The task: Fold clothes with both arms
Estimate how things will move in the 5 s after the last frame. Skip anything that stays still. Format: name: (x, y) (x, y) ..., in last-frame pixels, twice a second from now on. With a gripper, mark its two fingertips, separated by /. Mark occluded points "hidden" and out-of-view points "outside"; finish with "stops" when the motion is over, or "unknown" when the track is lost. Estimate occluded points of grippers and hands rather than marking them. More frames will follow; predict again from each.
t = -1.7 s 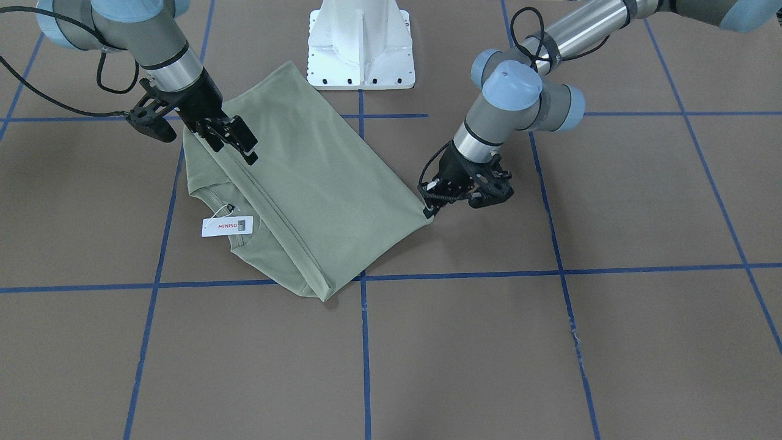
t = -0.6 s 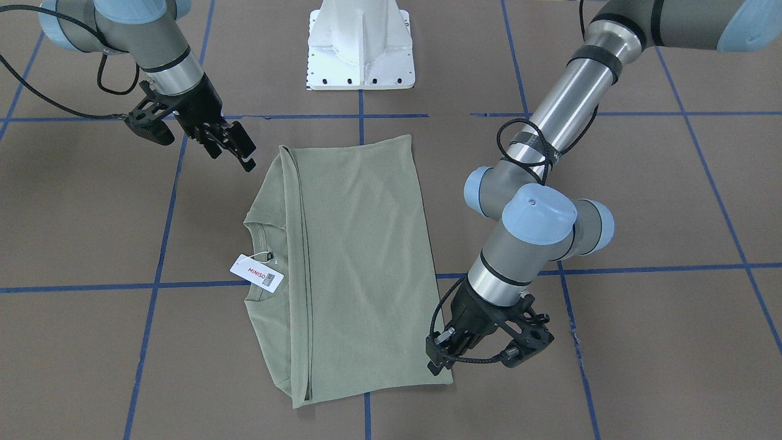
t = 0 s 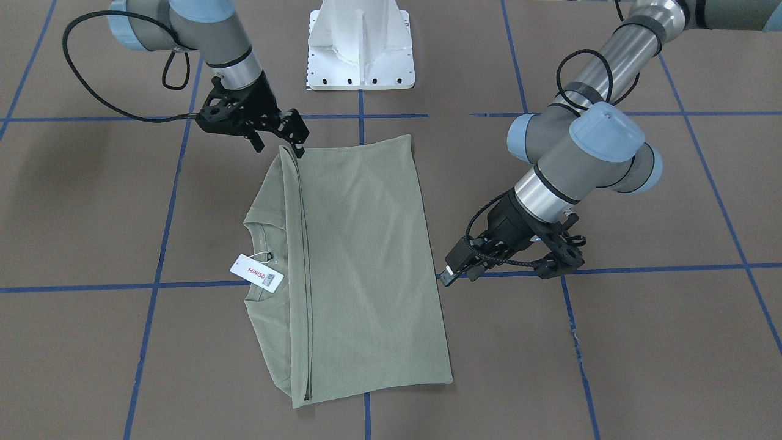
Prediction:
robot's left gripper: (467, 281)/(443, 285) (471, 271)/(446, 275) (476, 270)/(452, 274) (478, 269)/(454, 274) (477, 268)/(454, 272) (478, 267)/(454, 271) stops
robot's right gripper: (299, 158)/(262, 153) (318, 150)/(277, 155) (303, 150)/(264, 159) (274, 157)/(233, 166) (236, 143)/(194, 149) (295, 159)/(253, 166) (308, 168)/(273, 176) (291, 169)/(275, 173) (272, 166)/(272, 166) (271, 154)/(269, 154) (289, 154)/(256, 150)

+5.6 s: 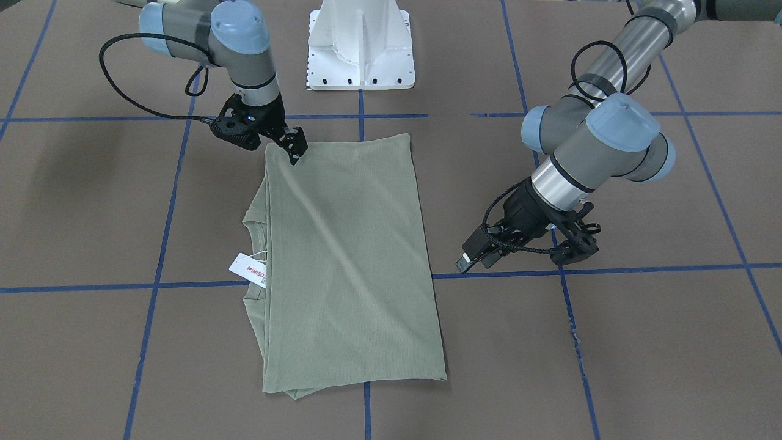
robot's left gripper: (483, 266)/(460, 271) (483, 267)/(460, 271) (483, 266)/(460, 271) (484, 267)/(461, 271) (484, 260)/(463, 265) (459, 193)/(440, 198) (420, 147)/(401, 154) (414, 134)/(396, 142) (412, 138)/(398, 144) (409, 144)/(402, 147) (404, 143)/(404, 143)
robot's right gripper: (298, 166)/(267, 149) (298, 166)/(271, 150) (294, 168)/(272, 154) (288, 169)/(277, 162) (285, 164)/(282, 162) (284, 158)/(281, 157) (286, 155)/(283, 154) (286, 154)/(284, 153) (284, 154)/(282, 153) stops

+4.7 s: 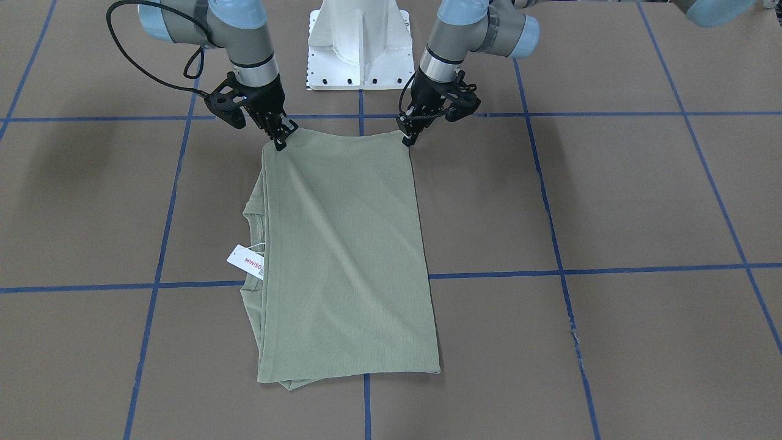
olive green shirt with white tag: (341, 259) (341, 258) (341, 258) (341, 257) (341, 257) (340, 228) (340, 195) (335, 204) (335, 217) (335, 231) (335, 240)
robot's left gripper: (405, 145)/(405, 145) (404, 142)/(403, 142) (409, 137)/(396, 143) (406, 135)/(394, 140) (398, 136)/(398, 137) (401, 115)/(400, 115) (395, 72)/(394, 72) (393, 110)/(392, 110) (402, 195)/(401, 195) (411, 256)/(410, 256) (451, 310)/(436, 315)
robot's right gripper: (282, 150)/(279, 148) (283, 149)/(280, 147) (283, 149)/(281, 147) (284, 149)/(281, 147) (286, 147)/(283, 145) (301, 124)/(298, 123) (305, 83)/(302, 82) (280, 106)/(277, 104) (266, 177)/(263, 175) (262, 248)/(258, 246) (233, 312)/(206, 300)

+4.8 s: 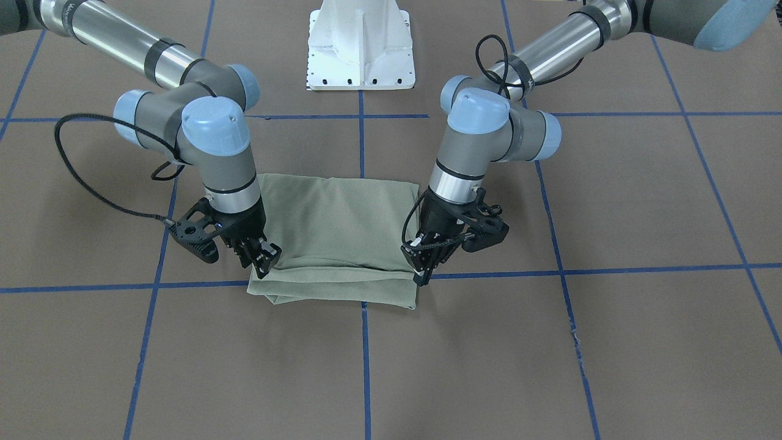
robot's left gripper: (434, 301)/(430, 302) (477, 307)/(453, 312) (601, 266)/(574, 262) (764, 225)/(727, 215) outside outside outside outside outside outside outside
robot's right gripper: (253, 295)/(235, 285) (186, 326)/(142, 311) (61, 324)/(8, 320) outside outside outside outside outside stops

